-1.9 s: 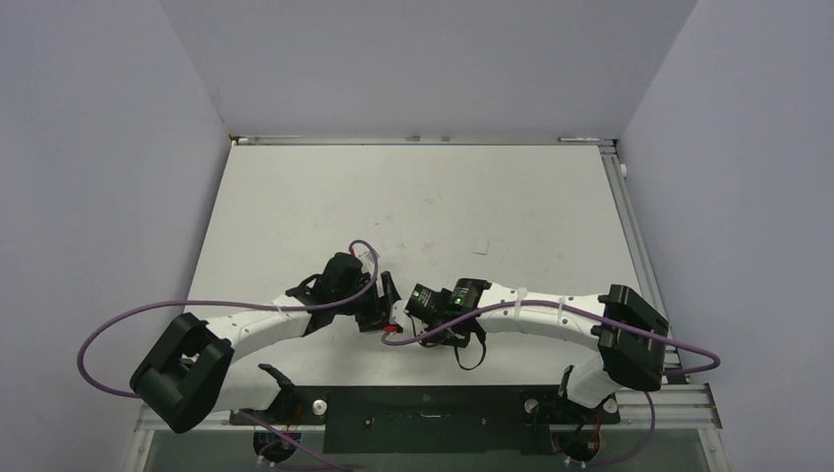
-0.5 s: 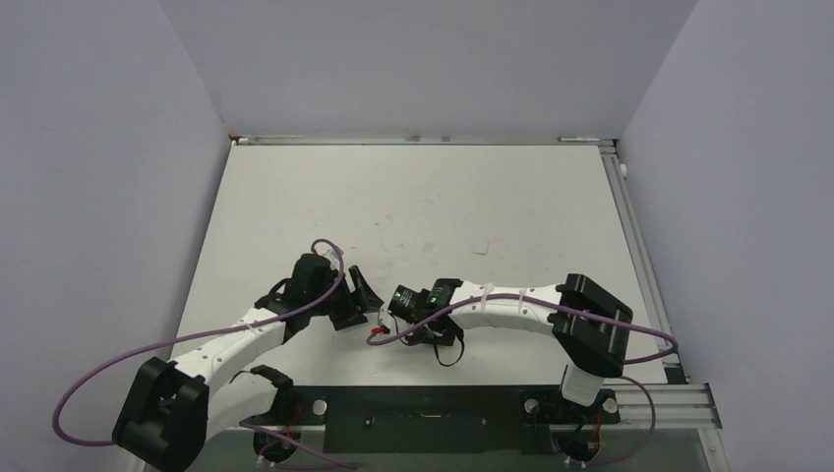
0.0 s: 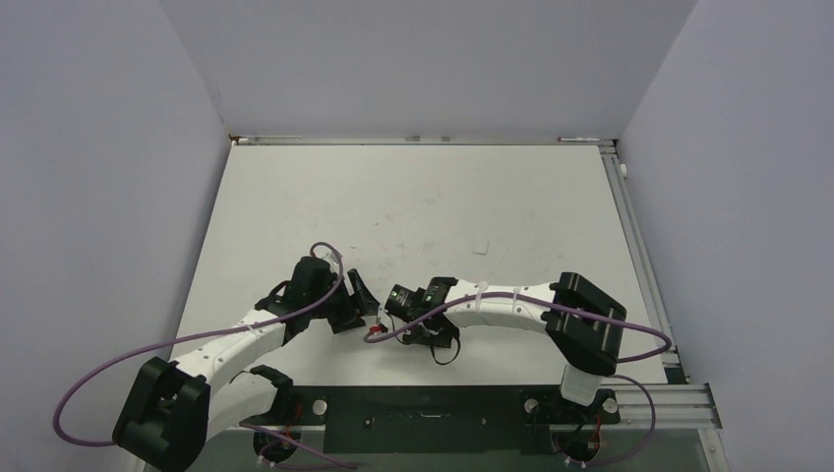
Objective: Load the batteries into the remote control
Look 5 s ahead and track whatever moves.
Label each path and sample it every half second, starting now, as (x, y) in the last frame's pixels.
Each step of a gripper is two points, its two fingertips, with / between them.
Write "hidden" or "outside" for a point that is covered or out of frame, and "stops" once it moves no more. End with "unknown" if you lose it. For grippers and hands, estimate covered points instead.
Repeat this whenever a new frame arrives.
robot's left gripper: (366, 322)/(384, 310) (369, 322)/(388, 310) (382, 334)/(401, 324) (394, 336)/(414, 328) (410, 341)/(430, 334) (411, 344)/(430, 336) (417, 342)/(426, 339) (423, 338)/(428, 336) stops
robot's right gripper: (443, 340)/(444, 330) (436, 329)/(440, 317) (445, 306)/(454, 296) (463, 294)/(480, 285) (467, 297)/(487, 291) (464, 309)/(482, 305) (458, 318)/(473, 316) (455, 323)/(466, 322) (449, 325)/(456, 325) (448, 332)/(454, 331) (447, 333)/(452, 333)

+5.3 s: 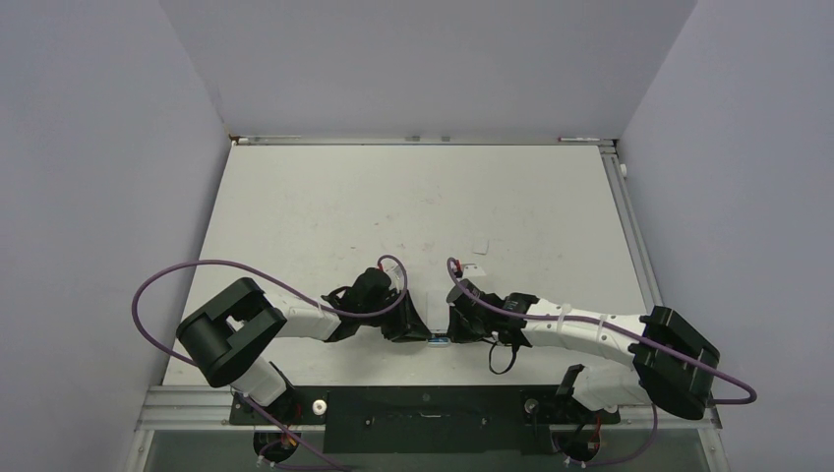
robot's right gripper: (448, 334)/(453, 334) (448, 335)/(453, 335) (443, 336)/(447, 335) (446, 331)/(452, 329) (446, 332)/(453, 331) (446, 332)/(451, 331) (444, 333)/(448, 332) (441, 333)/(446, 332) (440, 333)/(444, 332) (442, 333)/(447, 331) (441, 320)/(457, 316)

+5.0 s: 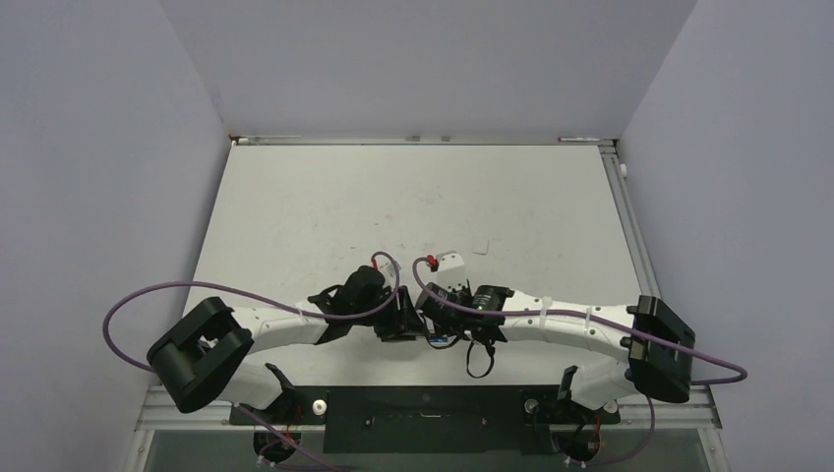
robot's left gripper: (416, 336)/(428, 332) (394, 323)/(419, 318) (373, 312)/(402, 306) (372, 313)/(401, 307) (372, 312)/(401, 306) (372, 312)/(400, 306) (374, 312)/(402, 306) stops
robot's right gripper: (441, 321)/(456, 316) (455, 284)/(486, 280) (471, 257)/(504, 252) (471, 232)/(502, 227) (458, 232)/(485, 227) (458, 238)/(483, 232) (463, 251)/(488, 244) (466, 257)/(490, 250) stops

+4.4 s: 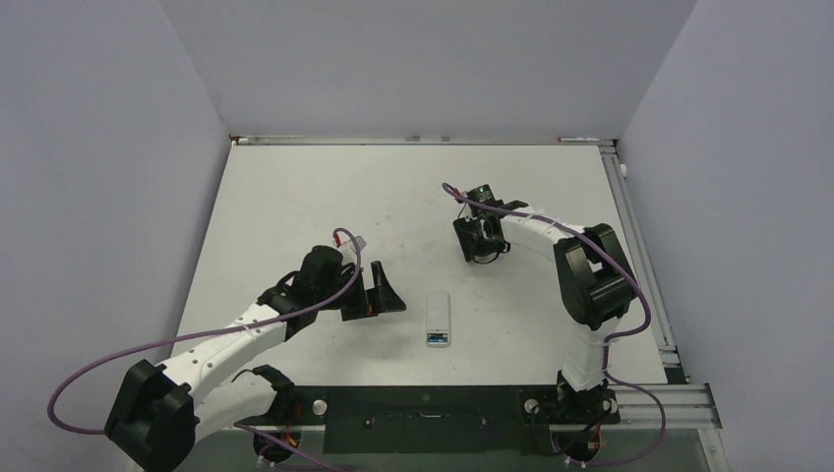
robot's left gripper: (377, 312)/(405, 305) (379, 313)/(407, 306) (380, 312)/(408, 305) (383, 301)/(411, 295) (392, 285)/(421, 279) (408, 273)/(436, 267) (420, 268)/(449, 262) (422, 274)/(452, 267) (422, 278)/(450, 272) (435, 287)/(460, 283) (432, 297)/(455, 293)
robot's right gripper: (468, 259)/(484, 253) (472, 257)/(488, 251) (474, 264)/(491, 258) (468, 271)/(486, 265) (466, 295)/(485, 289) (458, 308)/(477, 302) (457, 315)/(477, 309) (456, 318)/(476, 311) (454, 320)/(474, 314) (455, 324)/(474, 317) (454, 332)/(473, 325)

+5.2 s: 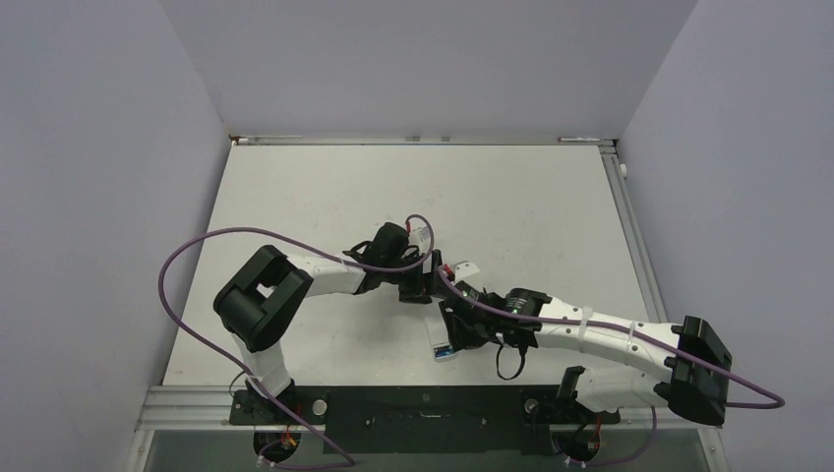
robot's left gripper: (431, 302)/(454, 298) (426, 311)/(449, 307) (414, 313)/(441, 309) (402, 314)/(430, 309) (398, 313)/(426, 308) (398, 313)/(426, 308) (396, 310)/(424, 306) (392, 306)/(420, 303) (391, 306)/(419, 302) stops
robot's right gripper: (452, 340)/(471, 332) (448, 355)/(467, 346) (453, 362)/(471, 354) stops

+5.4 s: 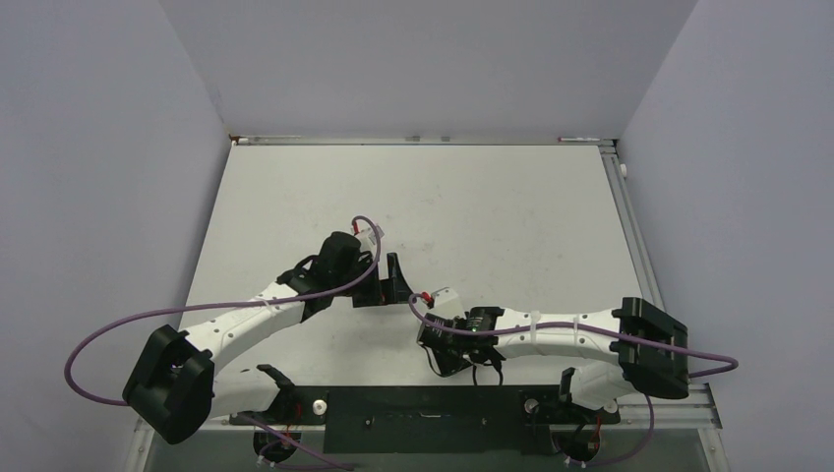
robot's right gripper: (446, 365)/(465, 356) (446, 366)/(464, 357) (445, 366)/(464, 358) (445, 365)/(463, 357) (450, 362)/(462, 357) (446, 356)/(462, 350) (455, 374)/(481, 363) (447, 388)/(477, 375) (452, 388)/(480, 377) (456, 386)/(476, 378) (459, 386)/(478, 378)

